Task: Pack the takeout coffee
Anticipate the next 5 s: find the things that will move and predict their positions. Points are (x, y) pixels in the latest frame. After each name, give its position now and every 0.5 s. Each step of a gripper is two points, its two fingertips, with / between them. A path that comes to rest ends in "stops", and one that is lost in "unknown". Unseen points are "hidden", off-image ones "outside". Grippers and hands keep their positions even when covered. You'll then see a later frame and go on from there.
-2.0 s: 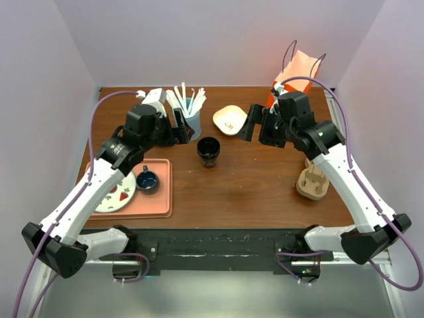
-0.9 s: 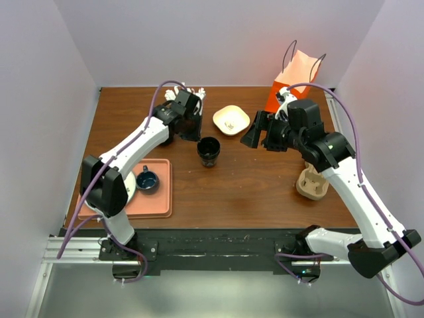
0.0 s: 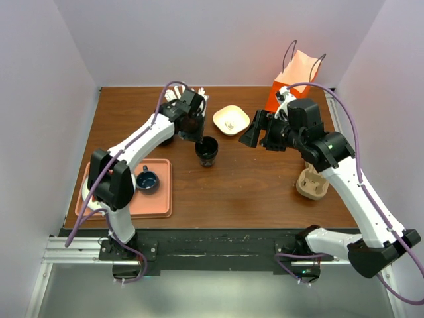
translucent dark coffee cup: (207, 150) (207, 150) (207, 151) (208, 151) (209, 147) (209, 146) (203, 142) (208, 143) (210, 134) (212, 123) (213, 145)
black cup stack: (207, 152) (207, 152) (207, 152) (208, 153) (208, 148) (207, 148) (201, 144) (207, 146) (210, 146) stops
robot's left gripper: (198, 141)/(201, 141) (194, 141)/(198, 142) (195, 142)/(197, 143) (196, 143)/(196, 143) (203, 138)/(203, 138) (204, 137)/(204, 137) (195, 134)/(195, 134) (198, 135)/(198, 135) (201, 133)/(201, 133) (201, 120)/(201, 120) (198, 138)/(198, 138)
robot's right gripper: (241, 139)/(260, 141) (241, 139)/(259, 141) (241, 139)/(259, 141) (240, 139)/(259, 141) (240, 139)/(259, 142) (240, 143)/(258, 145) (234, 141)/(252, 144) (224, 141)/(238, 144) (219, 136)/(231, 139) (223, 119)/(236, 123) (235, 120)/(248, 124)

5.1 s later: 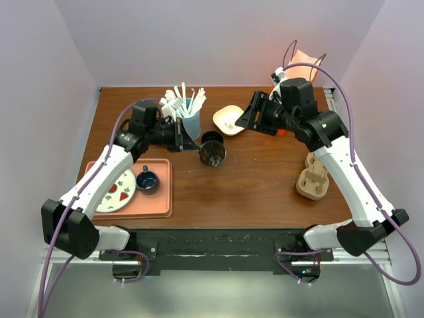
translucent dark coffee cup: (213, 154) (220, 178) (221, 182) stops
black cup lid: hidden (159, 128) (159, 128) (159, 128) (159, 128) (159, 128) (159, 127) (157, 123) (161, 123) (174, 127) (188, 131)
robot's left gripper: (199, 148)/(199, 148) (209, 173)/(209, 173) (209, 173)/(209, 173) (196, 148)/(204, 148) (153, 131)/(163, 129) (144, 130)/(152, 127) (146, 131)/(151, 130) (147, 126)/(148, 125) (149, 125)/(150, 125) (185, 121)/(185, 121) (198, 125)/(198, 125)
robot's right gripper: (237, 123)/(250, 126) (240, 133)/(253, 136) (240, 133)/(254, 137) (241, 129)/(255, 133) (242, 129)/(257, 132) (244, 132)/(259, 134) (243, 130)/(259, 132) (243, 129)/(258, 131) (235, 123)/(251, 125) (214, 121)/(224, 120) (210, 125)/(218, 120)

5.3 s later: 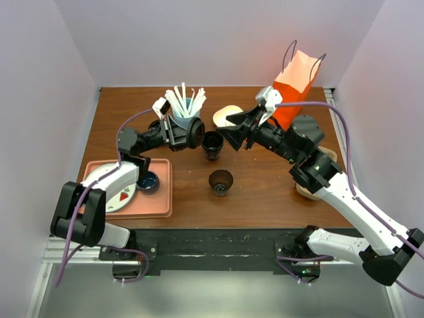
black cup lid: (195, 133) (200, 141) (204, 149) (206, 153) (206, 154) (207, 156) (206, 158) (209, 155) (213, 163) (218, 172) (221, 178)
robot's left gripper: (201, 137)/(201, 137) (206, 151)/(206, 150) (207, 157)/(207, 157) (208, 159)/(208, 158) (209, 160)/(209, 160) (209, 163)/(209, 163) (209, 165)/(210, 164) (201, 150)/(207, 141) (170, 152)/(186, 145) (163, 157)/(181, 151) (163, 159)/(180, 154)
robot's right gripper: (216, 128)/(226, 117) (209, 148)/(216, 133) (207, 150)/(211, 138) (211, 150)/(213, 141) (212, 149)/(213, 143) (213, 150)/(215, 143) (212, 149)/(212, 148) (216, 149)/(216, 149) (228, 165)/(228, 165) (231, 171)/(231, 171) (231, 174)/(231, 174)

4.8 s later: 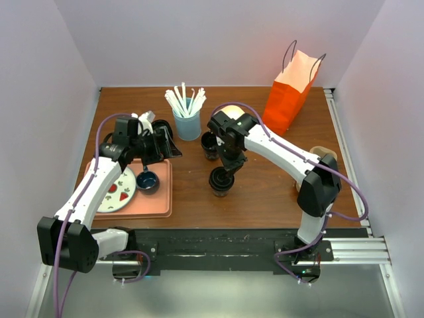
robot's left gripper: (163, 159)/(180, 154) (163, 159)/(180, 154) (163, 159)/(180, 154) (163, 159)/(180, 155) (163, 159)/(180, 155) (163, 159)/(180, 155) (163, 159)/(180, 155) (164, 160)/(181, 155) (183, 164)/(197, 162) (196, 170)/(207, 168) (198, 175)/(209, 173)
robot's right gripper: (231, 174)/(231, 174) (231, 175)/(231, 175) (229, 175)/(230, 174) (228, 172)/(229, 171) (230, 173)/(231, 172) (230, 174)/(231, 174) (228, 176)/(231, 175) (224, 175)/(232, 172) (227, 171)/(239, 168) (224, 175)/(236, 172) (223, 175)/(234, 173)

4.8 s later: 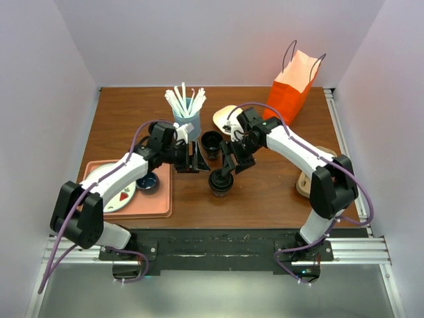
robot's left gripper: (199, 171)/(209, 169) (199, 179)/(209, 177) (204, 180)/(211, 178) (206, 180)/(211, 179) (200, 181)/(206, 180) (201, 182)/(207, 181) (203, 184)/(207, 183) (206, 184)/(207, 184) (206, 184)/(207, 184) (209, 183)/(210, 183) (209, 178)/(213, 177)
robot's right gripper: (223, 175)/(235, 173) (223, 178)/(234, 176) (222, 181)/(230, 180) (222, 181)/(230, 181) (221, 182)/(229, 181) (221, 182)/(229, 182) (220, 183)/(228, 183) (221, 183)/(227, 183) (221, 184)/(227, 184) (224, 182)/(229, 182) (228, 178)/(234, 179)

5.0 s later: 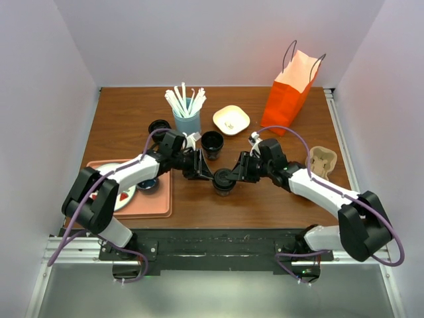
robot's left gripper: (208, 178)/(213, 177) (204, 174)/(212, 172) (210, 186)/(216, 184) (215, 188)/(218, 186) (215, 188)/(218, 187) (215, 189)/(217, 188) (214, 187)/(217, 186) (205, 180)/(212, 179) (203, 171)/(211, 171) (207, 169)/(214, 169) (210, 171)/(214, 170)

